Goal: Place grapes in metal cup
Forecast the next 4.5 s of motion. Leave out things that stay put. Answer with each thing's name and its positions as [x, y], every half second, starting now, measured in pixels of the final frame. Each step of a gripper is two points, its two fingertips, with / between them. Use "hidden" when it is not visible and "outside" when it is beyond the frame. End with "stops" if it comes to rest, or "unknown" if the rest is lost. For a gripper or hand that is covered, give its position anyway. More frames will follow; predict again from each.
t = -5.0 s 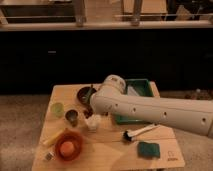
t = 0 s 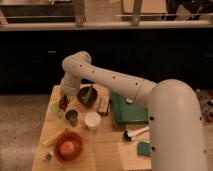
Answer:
bunch of dark red grapes: [64, 103] [64, 103] [64, 104] [65, 105] [65, 105] [66, 107] [67, 110] [68, 112] [68, 113] [68, 115]
robot's right gripper: [65, 100]/[63, 100] [64, 103]/[63, 102] [65, 104]/[63, 103] [65, 104]/[64, 104] [66, 105]/[65, 104] [66, 107]/[65, 106] [66, 110]/[65, 109] [69, 113]/[64, 111] [75, 117]/[58, 110] [77, 117]/[55, 109]

